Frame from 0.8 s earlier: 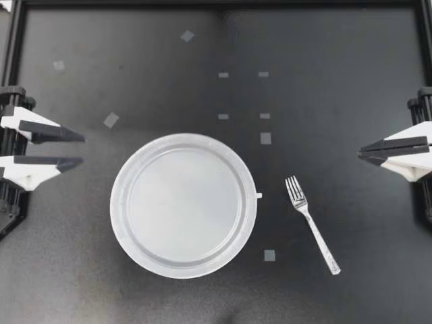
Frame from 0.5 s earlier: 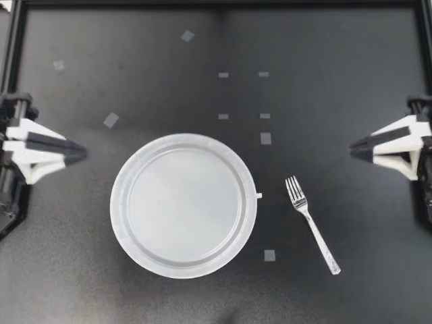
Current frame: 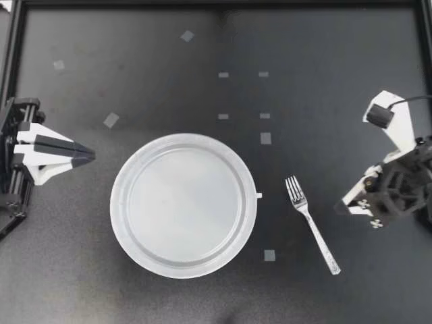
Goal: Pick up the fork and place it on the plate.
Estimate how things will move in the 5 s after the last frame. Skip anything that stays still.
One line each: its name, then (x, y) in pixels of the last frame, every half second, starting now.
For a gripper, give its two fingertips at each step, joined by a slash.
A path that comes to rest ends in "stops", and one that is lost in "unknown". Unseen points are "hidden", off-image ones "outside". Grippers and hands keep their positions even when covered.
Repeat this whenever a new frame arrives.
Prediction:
silver fork: (311, 222) (311, 222) (311, 222) (311, 222) (302, 218) (290, 214) (220, 168) (170, 137) (159, 130) (159, 124) (164, 133)
robot's left gripper: (90, 155)/(90, 156) (96, 157)/(95, 164) (95, 158)/(94, 165) (94, 160)/(94, 167) (91, 160)/(90, 167) (86, 160)/(85, 167) (109, 129)/(104, 177) (137, 118)/(133, 167) (158, 136)/(154, 185) (157, 155)/(155, 172) (157, 161)/(156, 168)
robot's right gripper: (338, 211)/(343, 206) (310, 237)/(330, 226) (307, 229)/(328, 217) (300, 225)/(322, 213) (302, 225)/(319, 216) (287, 214)/(290, 212) (188, 148)/(189, 142) (173, 137)/(173, 131) (160, 128)/(160, 122) (161, 126)/(161, 120) (157, 148)/(156, 106)

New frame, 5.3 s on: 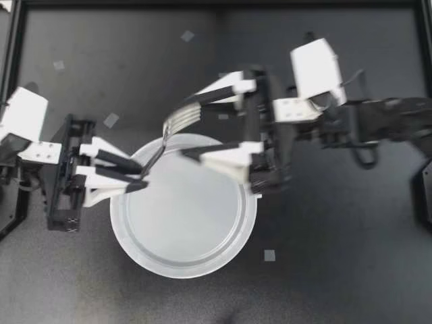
silver fork: (167, 138) (131, 181) (114, 199) (109, 202) (104, 205) (98, 205) (95, 208) (96, 211) stops
robot's left gripper: (144, 176)/(144, 181) (76, 224)/(77, 228) (79, 226)/(80, 231) (70, 227)/(70, 231) (62, 227)/(63, 231) (56, 229)/(57, 233) (52, 224)/(56, 238) (56, 216)/(65, 248) (114, 173)/(104, 222) (144, 140)/(139, 172) (164, 157)/(163, 168)
robot's right gripper: (181, 158)/(182, 95) (272, 152)/(274, 104) (252, 158)/(257, 115) (248, 159)/(253, 117) (246, 158)/(251, 116) (246, 158)/(251, 116) (246, 158)/(251, 117) (246, 158)/(251, 116) (240, 157)/(242, 118) (258, 134)/(258, 126) (259, 156)/(258, 148)

